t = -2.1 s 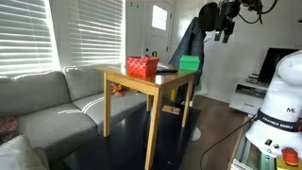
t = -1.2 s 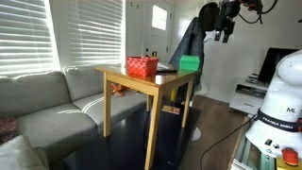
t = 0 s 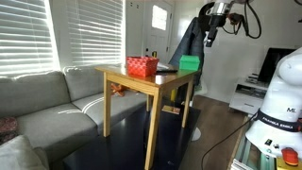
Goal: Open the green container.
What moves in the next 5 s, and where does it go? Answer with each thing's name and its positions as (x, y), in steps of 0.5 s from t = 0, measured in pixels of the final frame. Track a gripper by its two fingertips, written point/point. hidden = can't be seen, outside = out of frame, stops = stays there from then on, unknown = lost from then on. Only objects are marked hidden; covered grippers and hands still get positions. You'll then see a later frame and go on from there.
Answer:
gripper: (209, 47)/(207, 47) (205, 48)/(203, 49) (204, 48)/(203, 49) (198, 51)/(196, 53) (191, 56)/(190, 58) (188, 59)/(188, 60) (189, 60)/(187, 61) (191, 60)/(185, 61) (190, 60)/(182, 61) (186, 60)/(177, 60) (184, 58)/(176, 59)

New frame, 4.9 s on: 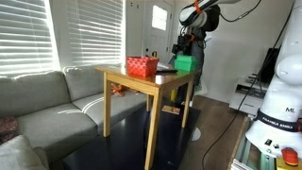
green container: (185, 63) (185, 63) (185, 63) (185, 63) (186, 62) (189, 60) (187, 56) (184, 55) (183, 56) (182, 54) (180, 56)
gripper: (183, 59)/(175, 59) (187, 57)/(179, 57) (186, 57)/(179, 57) (187, 57)/(180, 58) (187, 59)/(182, 60) (190, 55)/(186, 58) (187, 48)/(183, 54) (183, 46)/(180, 53) (183, 47)/(180, 55) (182, 46)/(180, 54) (178, 47)/(177, 55)

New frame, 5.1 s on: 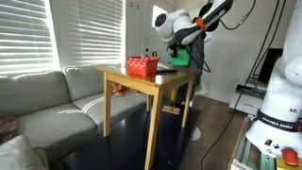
gripper: (178, 47)/(176, 56) (178, 48)/(176, 57) (179, 48)/(177, 57) (180, 44)/(177, 53) (181, 42)/(179, 51) (181, 43)/(178, 52) (180, 43)/(178, 52) (177, 48)/(175, 57) (177, 49)/(175, 58) (176, 50)/(174, 59) (176, 46)/(173, 55)

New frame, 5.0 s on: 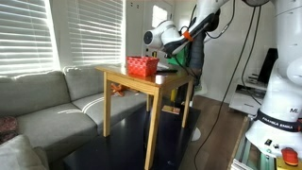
green container: (177, 56) (177, 52) (177, 51) (177, 52) (176, 54) (179, 56) (184, 61) (184, 62) (181, 60) (181, 55) (180, 49)
gripper: (176, 46)/(173, 55) (178, 41)/(173, 48) (180, 42)/(175, 46) (180, 44)/(175, 47) (180, 46)/(175, 49) (182, 49)/(179, 50) (186, 56)/(184, 55) (187, 58)/(184, 58) (185, 53)/(181, 56) (182, 47)/(179, 52) (181, 38)/(177, 46)

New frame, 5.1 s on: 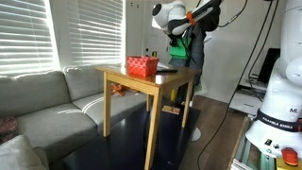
green container: (180, 49) (182, 47) (181, 51) (178, 55) (176, 56) (175, 57) (175, 58) (174, 58) (173, 58) (171, 61) (169, 63)
gripper: (180, 37)/(177, 46) (181, 38)/(178, 46) (178, 42)/(177, 51) (175, 45)/(173, 54) (174, 46)/(171, 55) (173, 47)/(171, 56) (172, 48)/(169, 57) (171, 48)/(169, 57) (171, 47)/(168, 58) (167, 49)/(164, 60) (162, 52)/(159, 62)

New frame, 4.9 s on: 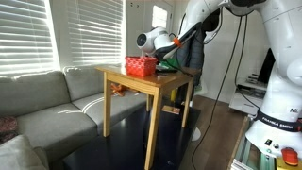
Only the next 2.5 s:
gripper: (162, 52)/(159, 62) (160, 54)/(157, 64) (162, 53)/(159, 61) (164, 54)/(161, 59) (178, 48)/(175, 53) (188, 38)/(183, 40)

